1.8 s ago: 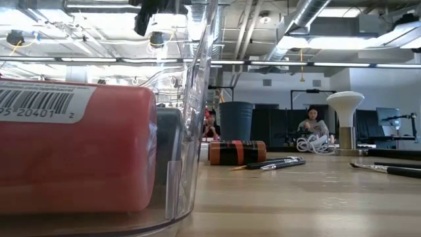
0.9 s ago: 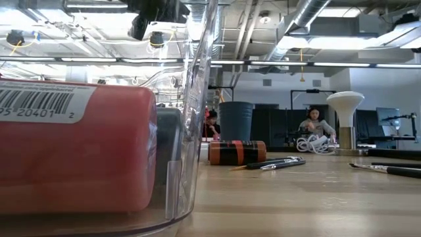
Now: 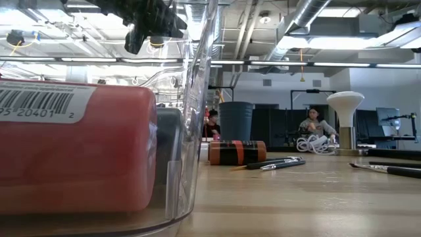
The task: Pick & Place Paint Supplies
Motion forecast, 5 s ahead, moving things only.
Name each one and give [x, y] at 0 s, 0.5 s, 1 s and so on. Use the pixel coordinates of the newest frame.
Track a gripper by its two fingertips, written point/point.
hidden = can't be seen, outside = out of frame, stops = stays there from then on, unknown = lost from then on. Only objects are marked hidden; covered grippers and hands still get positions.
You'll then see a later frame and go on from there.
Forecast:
thin black paintbrush: [410, 166] [413, 165] [413, 165] [413, 165] [413, 165] [413, 165] [405, 150] [393, 123] [380, 97] [348, 95] [289, 79]
robot's left gripper: [187, 32]/[187, 32] [187, 31]/[187, 31] [187, 30]/[187, 30] [188, 30]/[188, 30] [188, 29]/[188, 29] [188, 28]/[188, 28] [189, 25]/[189, 25] [188, 20]/[188, 20] [185, 2]/[185, 2] outside outside
robot's right gripper: outside outside outside outside outside outside outside outside outside [386, 84]/[386, 84] [321, 69]/[321, 69]

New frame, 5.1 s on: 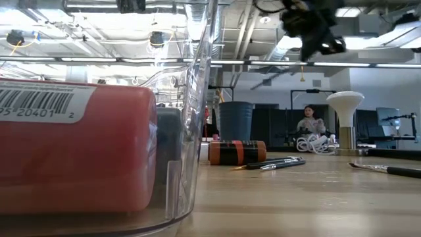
thin black paintbrush: [276, 75] [262, 82] [248, 89] hidden hidden hidden hidden hidden hidden hidden hidden
robot's left gripper: outside outside outside outside outside outside outside [200, 19]/[200, 18] [215, 39]/[215, 38] stops
robot's right gripper: [303, 62]/[303, 62] [282, 60]/[282, 60] [264, 73]/[264, 73] [264, 77]/[265, 77] [261, 73]/[266, 77] [264, 14]/[266, 23] outside outside outside outside outside

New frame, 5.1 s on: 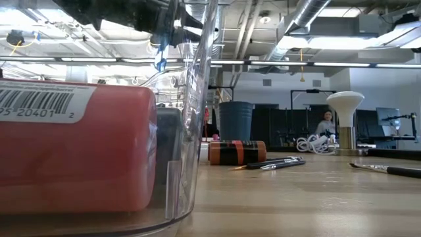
small black paintbrush: [397, 170] [397, 170] [397, 170] [397, 170] [397, 170] [397, 170] [397, 170] [397, 170] [398, 169] [334, 119] [254, 58]
thick black paintbrush with silver ferrule: [406, 172] [406, 172] [406, 172] [406, 172] [406, 172] [406, 172] [406, 172] [406, 172] [407, 171] [412, 171] [417, 172]
robot's left gripper: [214, 36]/[214, 36] [219, 24]/[219, 24] outside [203, 2]/[203, 2] [203, 11]/[203, 10] [201, 8]/[201, 8] stops
robot's right gripper: outside outside/[400, 10] [361, 69]/[370, 74] [359, 93]/[370, 98] [348, 135]/[370, 140] [343, 168]/[368, 168] [347, 171]/[362, 170] [347, 171]/[355, 170] [350, 171]/[351, 171] [290, 107]/[291, 107] [242, 31]/[242, 31]

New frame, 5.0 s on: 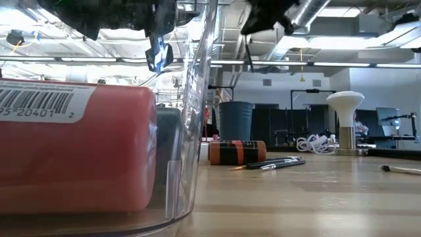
small black paintbrush: [249, 54] [223, 82] [225, 88] hidden hidden hidden hidden hidden hidden hidden hidden
robot's right gripper: [242, 33]/[242, 33] [213, 64]/[213, 64] [223, 79]/[223, 79] [224, 85]/[228, 86] [224, 61]/[234, 66] [296, 28]/[302, 39] [380, 54]/[383, 62] [396, 116]/[402, 119] [385, 156]/[385, 152] [360, 154]/[366, 153] [398, 175]/[402, 171]

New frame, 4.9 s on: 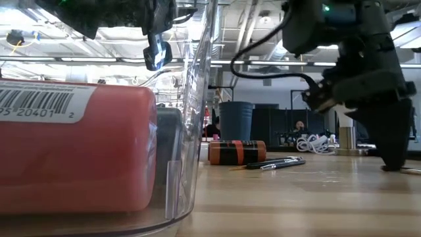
thick black paintbrush with silver ferrule: [418, 172] [418, 172] [401, 158] [383, 144] [359, 124] [310, 112] [262, 100] [233, 93] hidden hidden hidden
robot's left gripper: [197, 2]/[197, 2] [198, 2]/[198, 2] [198, 2]/[198, 2] [198, 2]/[198, 2] [198, 3]/[198, 2] [201, 8]/[201, 7] [204, 13]/[204, 13] [204, 13]/[204, 13] [204, 14]/[204, 13] [204, 13]/[204, 13] [201, 9]/[201, 8]
robot's right gripper: [395, 170]/[399, 166] [388, 175]/[392, 173] [385, 174]/[385, 174] [382, 171]/[382, 171] [301, 109]/[301, 109] [247, 41]/[247, 41] [231, 63]/[231, 63] [230, 73]/[230, 73] [227, 84]/[230, 85] [233, 48]/[239, 54] [277, 39]/[282, 48]

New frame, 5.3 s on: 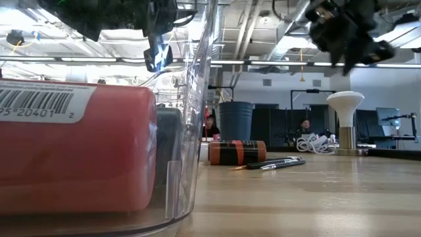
robot's left gripper: [197, 4]/[197, 4] [204, 17]/[204, 17] [208, 23]/[208, 23] [209, 25]/[209, 25] [210, 28]/[210, 28] [210, 28]/[210, 28] [210, 28]/[210, 28] [209, 25]/[209, 25] stops
robot's right gripper: [331, 69]/[340, 75] [328, 85]/[323, 91] [329, 132]/[319, 132] [336, 106]/[324, 110] [336, 125]/[329, 126] [328, 123]/[321, 125] [325, 137]/[318, 138] [307, 143]/[301, 144] [301, 142]/[295, 143] [301, 152]/[295, 153] [306, 161]/[300, 162]

